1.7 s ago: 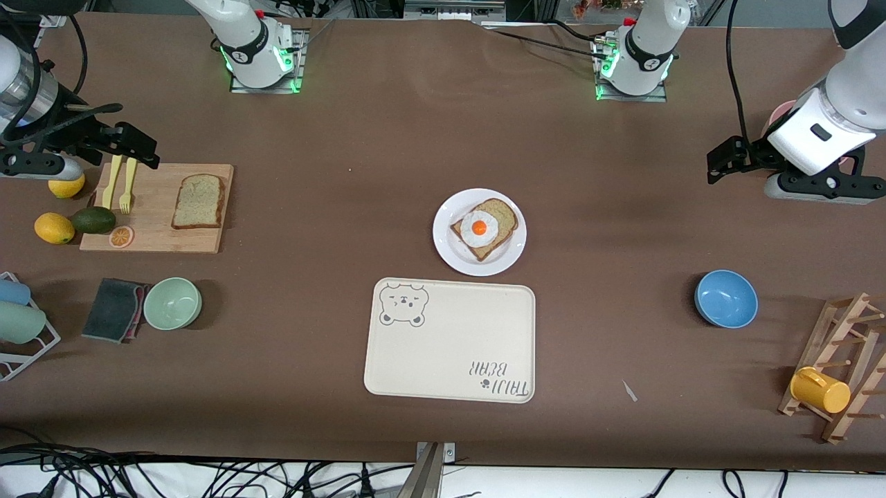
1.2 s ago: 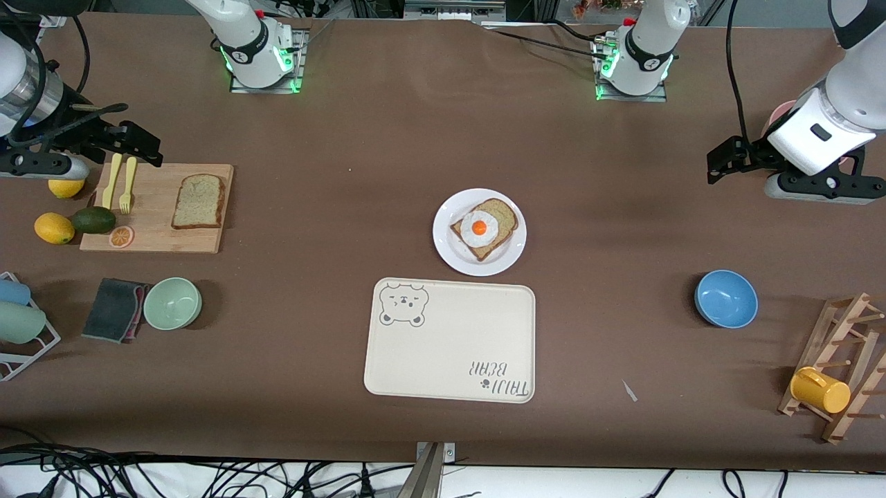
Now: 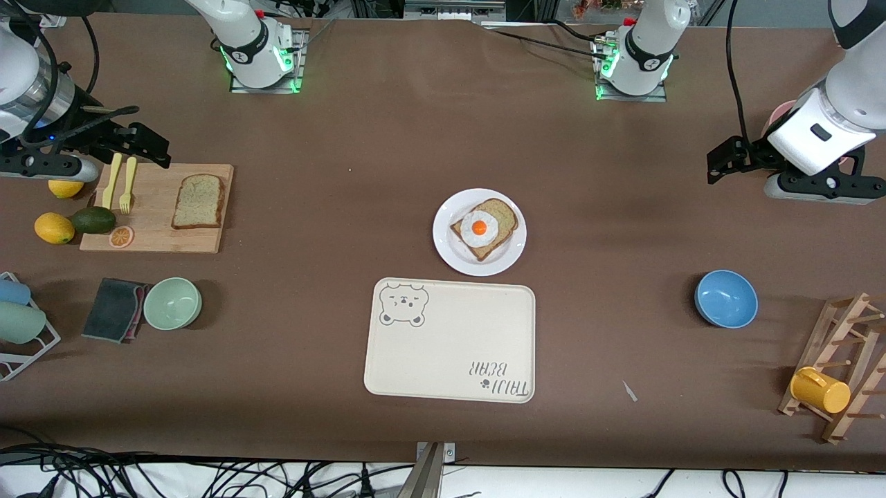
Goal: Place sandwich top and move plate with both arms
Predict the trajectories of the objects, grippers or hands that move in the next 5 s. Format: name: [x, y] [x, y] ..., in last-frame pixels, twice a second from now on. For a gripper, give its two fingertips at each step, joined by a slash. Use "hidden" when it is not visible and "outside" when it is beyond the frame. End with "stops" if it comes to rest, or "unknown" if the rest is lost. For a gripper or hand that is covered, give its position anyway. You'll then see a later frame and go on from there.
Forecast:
robot's right gripper: [113, 159]/[165, 163] [114, 160]/[166, 164] [116, 162]/[168, 165] [120, 165]/[171, 169] [153, 195]/[200, 198] [182, 225]/[224, 230] [203, 227]/[241, 232] [202, 215]/[237, 221] [193, 217]/[228, 223] [192, 214]/[225, 221] [197, 210]/[228, 215]

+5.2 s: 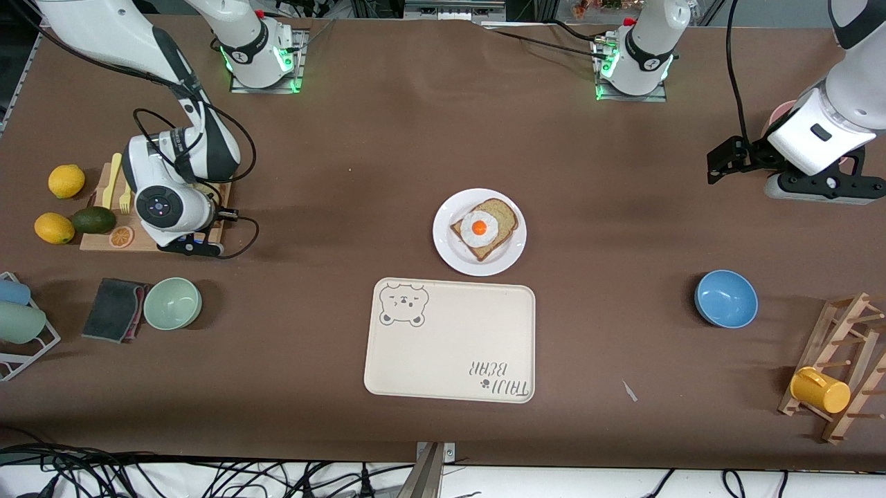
plain bread slice: [199, 202] [199, 202] [199, 202] [199, 197] [210, 191] [269, 190] [366, 208] [438, 219] [468, 217] [485, 212] [487, 222]
robot's right gripper: [200, 210]/[227, 214] [207, 208]/[225, 211] [212, 209]/[215, 210] [203, 206]/[206, 206] [213, 208]/[216, 208] [279, 200]/[282, 200] [366, 226]/[369, 227] [431, 238]/[433, 240] [460, 237]/[462, 239] [476, 230]/[478, 232] [478, 232]/[482, 236]

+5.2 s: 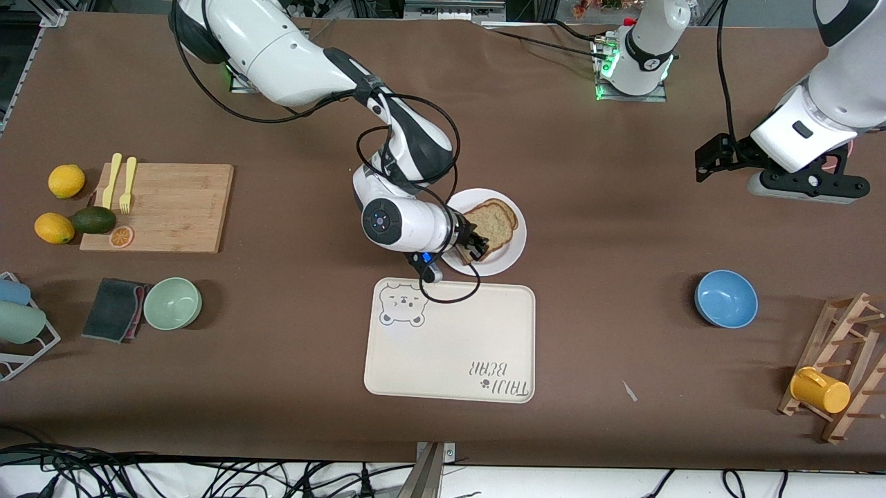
robot's left gripper: [699, 176]/[754, 183] [700, 176]/[754, 183] [679, 178]/[729, 186] [603, 185]/[644, 197] [544, 212]/[578, 222] [526, 231]/[550, 245] [520, 239]/[538, 255] [514, 247]/[526, 262] [508, 249]/[514, 257] [507, 250]/[508, 252] [507, 251]/[508, 252]
robot's right gripper: [474, 229]/[484, 240] [458, 229]/[484, 256] [386, 245]/[422, 263] [278, 271]/[320, 286] [184, 269]/[230, 279] [113, 234]/[159, 243] [102, 192]/[151, 199] [105, 182]/[157, 187] [110, 182]/[161, 186] [110, 181]/[162, 185] [119, 181]/[171, 184]

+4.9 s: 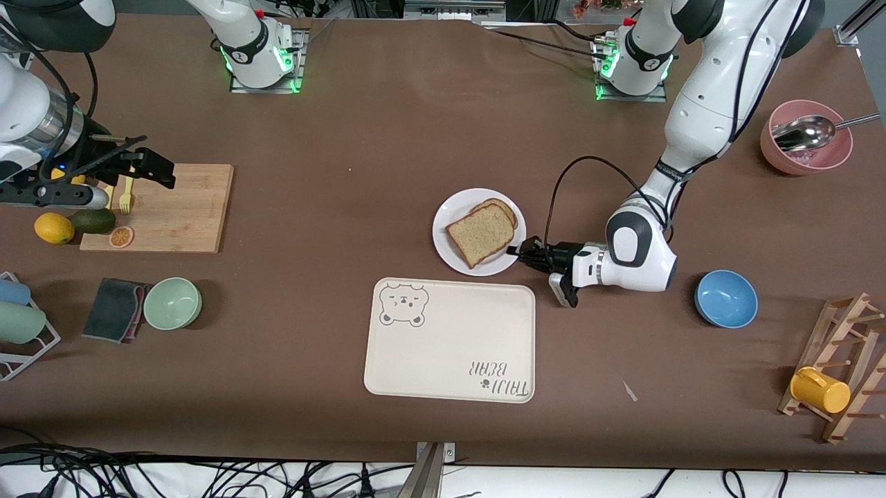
plain bread slice: [480, 234] [479, 232] [476, 246] [477, 293] [489, 339] [492, 340] [493, 327] [493, 320] stops
white round plate: [479, 232] [478, 228] [475, 242] [475, 288] [486, 336] [489, 337] [490, 323] [490, 315] stops
bread slice with fried egg: [485, 228] [483, 226] [480, 238] [479, 283] [490, 329] [492, 329] [494, 316] stops
robot's left gripper: [507, 251]/[508, 252] [507, 248]/[508, 249] [508, 260]/[508, 261] [510, 307]/[511, 308] [524, 341]/[525, 341] [523, 338]/[524, 339] [526, 330]/[527, 330] [525, 324]/[525, 325] [525, 323]/[534, 331] [554, 315]/[574, 329] [595, 290]/[627, 308]

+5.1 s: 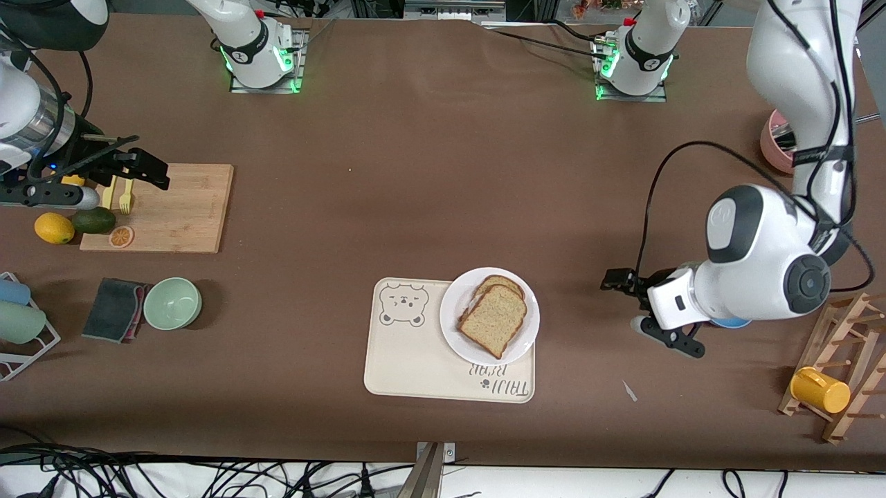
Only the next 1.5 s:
robot's left gripper: [603, 285]/[638, 303] [651, 251]/[701, 262] [707, 189]/[761, 194] [723, 174]/[779, 176]

